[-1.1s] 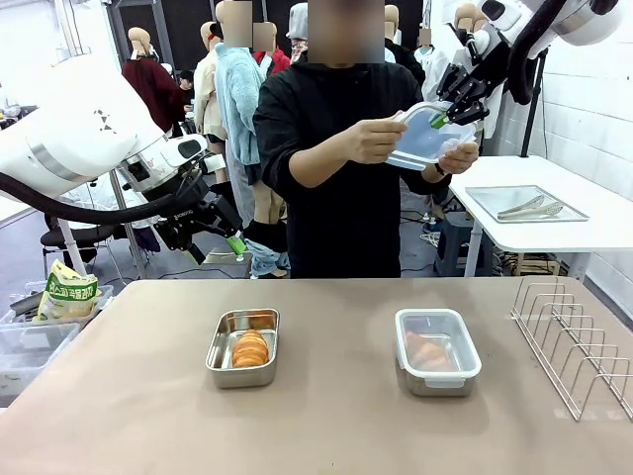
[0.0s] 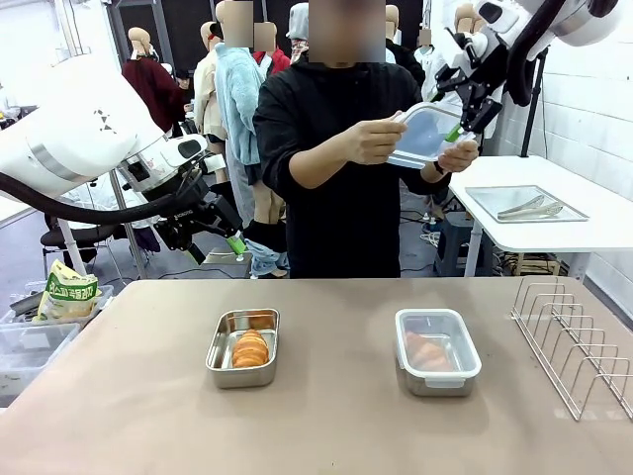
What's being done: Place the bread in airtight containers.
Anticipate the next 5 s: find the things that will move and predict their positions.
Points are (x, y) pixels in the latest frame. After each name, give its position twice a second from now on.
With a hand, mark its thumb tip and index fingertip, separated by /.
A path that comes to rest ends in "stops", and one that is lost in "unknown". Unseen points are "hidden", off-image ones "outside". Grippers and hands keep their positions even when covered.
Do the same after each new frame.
clear plastic lid with white rim: (428, 137) (389, 167) (350, 198) (306, 247) (254, 321) (244, 336) (245, 336) (244, 336) stops
hand on the left: (403, 113)/(407, 127) (364, 151)/(364, 165) (326, 190)/(321, 203) (282, 245)/(270, 259) (231, 324)/(206, 342) (220, 342)/(197, 357) (219, 344)/(202, 355) (219, 340)/(206, 350) (243, 311)/(214, 335) (252, 310)/(227, 326) (247, 273)/(232, 280)
hand on the right: (472, 142)/(458, 145) (423, 166)/(417, 174) (374, 190)/(377, 202) (327, 235)/(336, 251) (283, 310)/(296, 330) (273, 325)/(286, 345) (272, 327)/(284, 344) (271, 327)/(282, 345) (253, 338)/(257, 362) (236, 346)/(233, 368) (330, 281)/(335, 287)

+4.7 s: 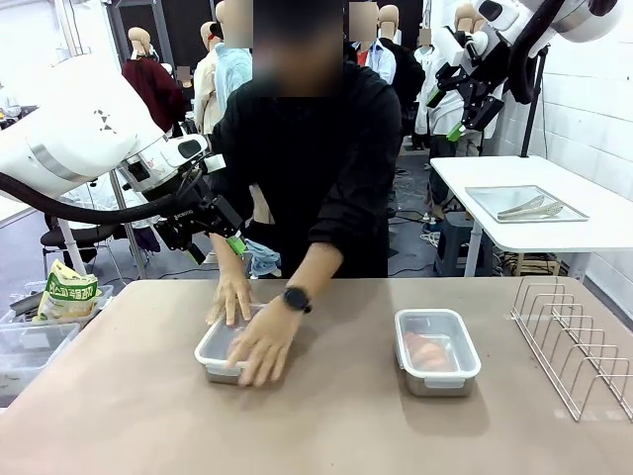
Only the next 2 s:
hand on the left: (248, 319)/(230, 324) (255, 261)/(243, 269) (290, 275)/(284, 283) (290, 276)/(283, 285) (286, 278)/(280, 288)
hand on the right: (231, 346)/(228, 366) (372, 262)/(380, 264) (409, 274)/(415, 280) (401, 274)/(407, 282) (396, 276)/(402, 285)

